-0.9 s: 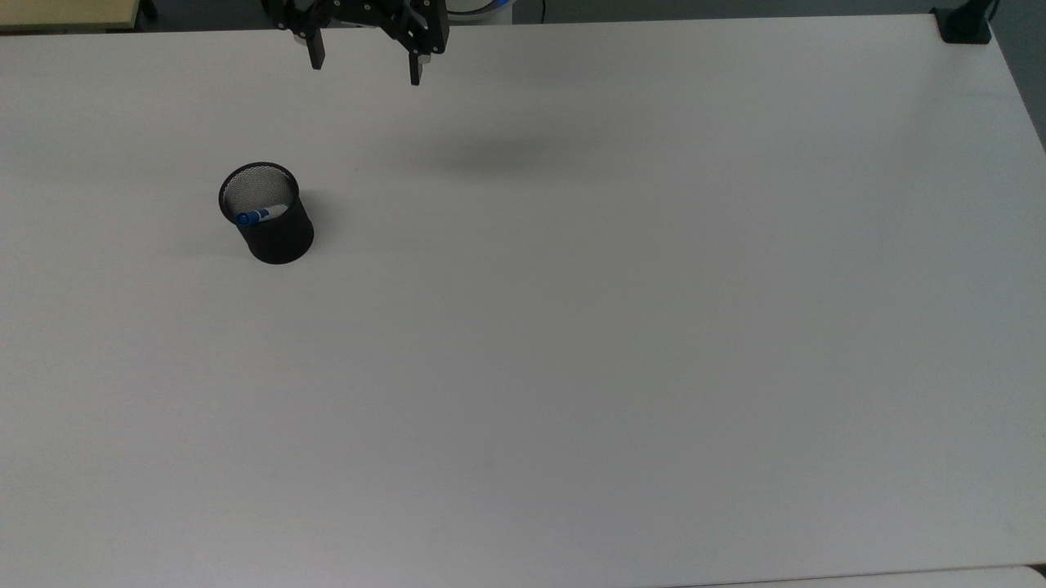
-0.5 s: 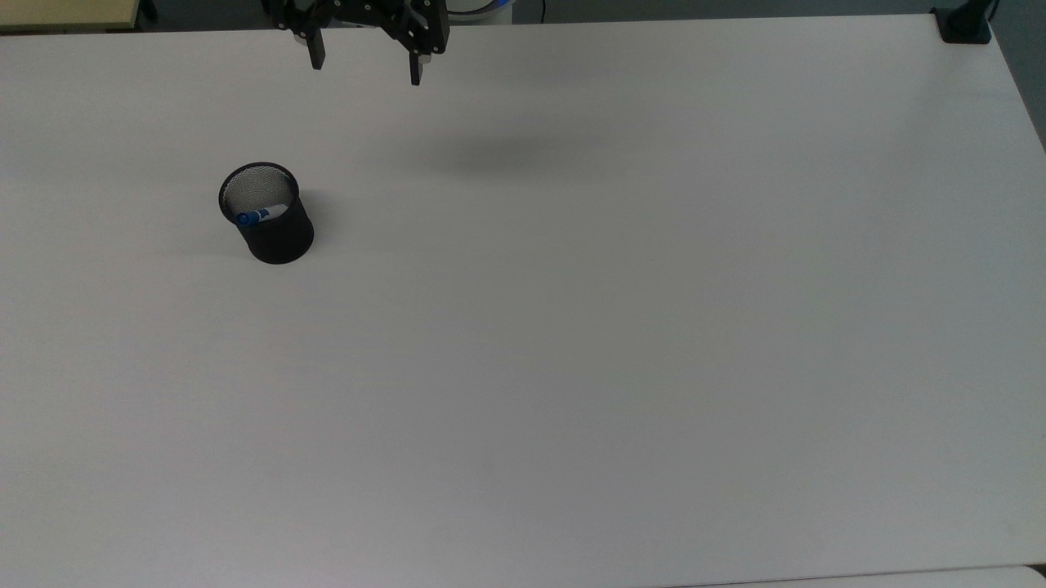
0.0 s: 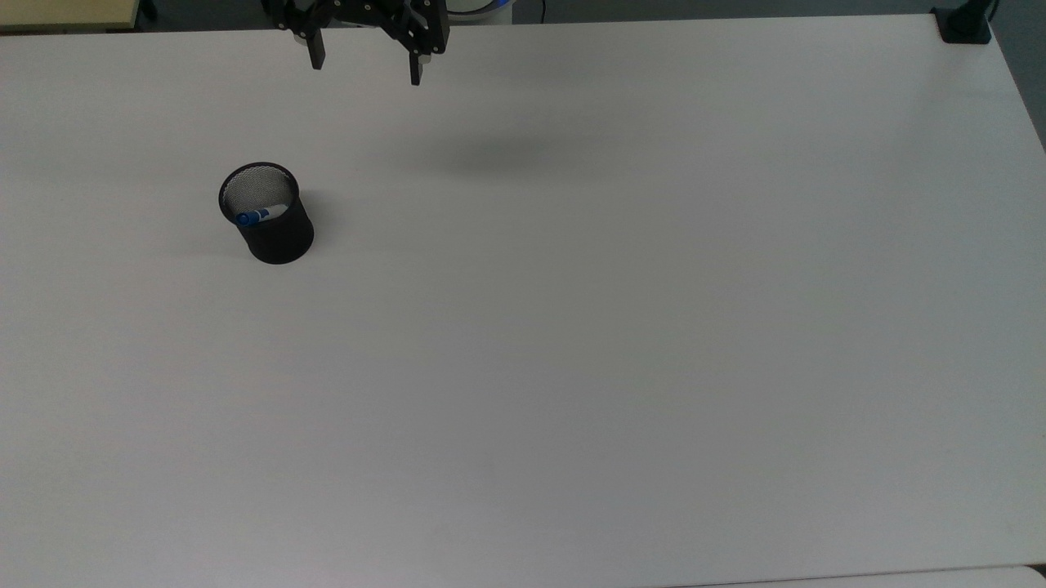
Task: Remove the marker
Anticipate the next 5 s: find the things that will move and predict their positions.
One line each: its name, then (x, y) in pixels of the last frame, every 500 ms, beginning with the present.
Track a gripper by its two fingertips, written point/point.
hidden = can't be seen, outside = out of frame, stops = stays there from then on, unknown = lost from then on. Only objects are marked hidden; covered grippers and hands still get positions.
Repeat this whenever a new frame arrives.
blue and white marker: (265, 214) (265, 214) (265, 214) (265, 214) (265, 214) (265, 214) (254, 213) (238, 190) (238, 139) (338, 124) (405, 161)
black mesh pen cup: (266, 212) (266, 212) (266, 212) (266, 212) (266, 212) (266, 212) (252, 212) stops
gripper: (324, 66)/(413, 81) (317, 66)/(407, 80) (222, 62)/(316, 59) (172, 115)/(264, 118) (188, 194)/(268, 198) (208, 223)/(266, 228) (230, 229)/(247, 231) (214, 215)/(232, 218) (191, 133)/(211, 136) (305, 127)/(324, 127) (397, 198)/(413, 199)

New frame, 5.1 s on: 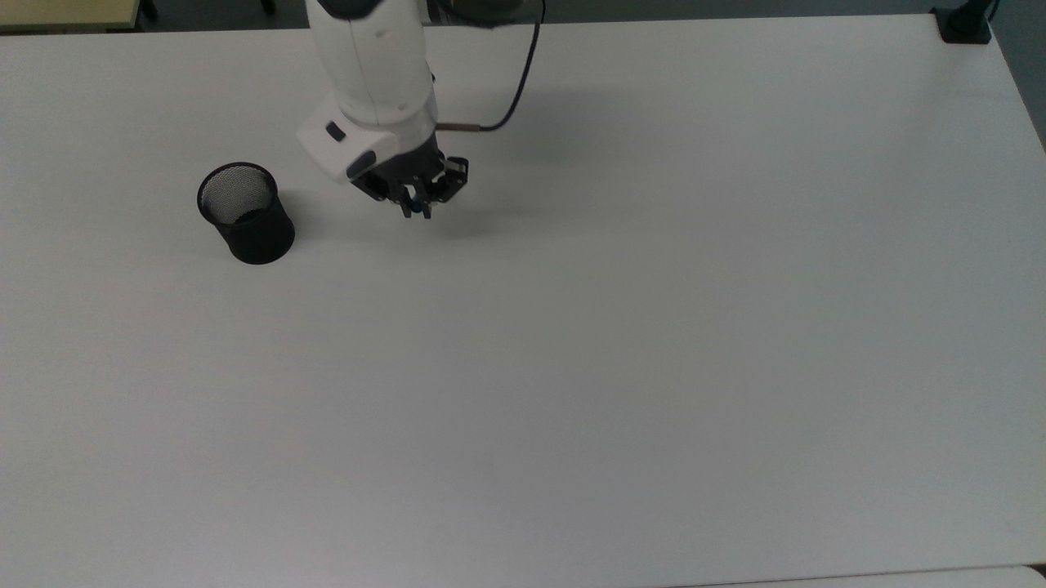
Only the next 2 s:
blue and white marker: (422, 175) (428, 207) (430, 217) stops
gripper: (410, 213)/(426, 214) (413, 245)/(431, 247) (381, 238)/(451, 248) (343, 139)/(426, 154) (331, 58)/(419, 75)

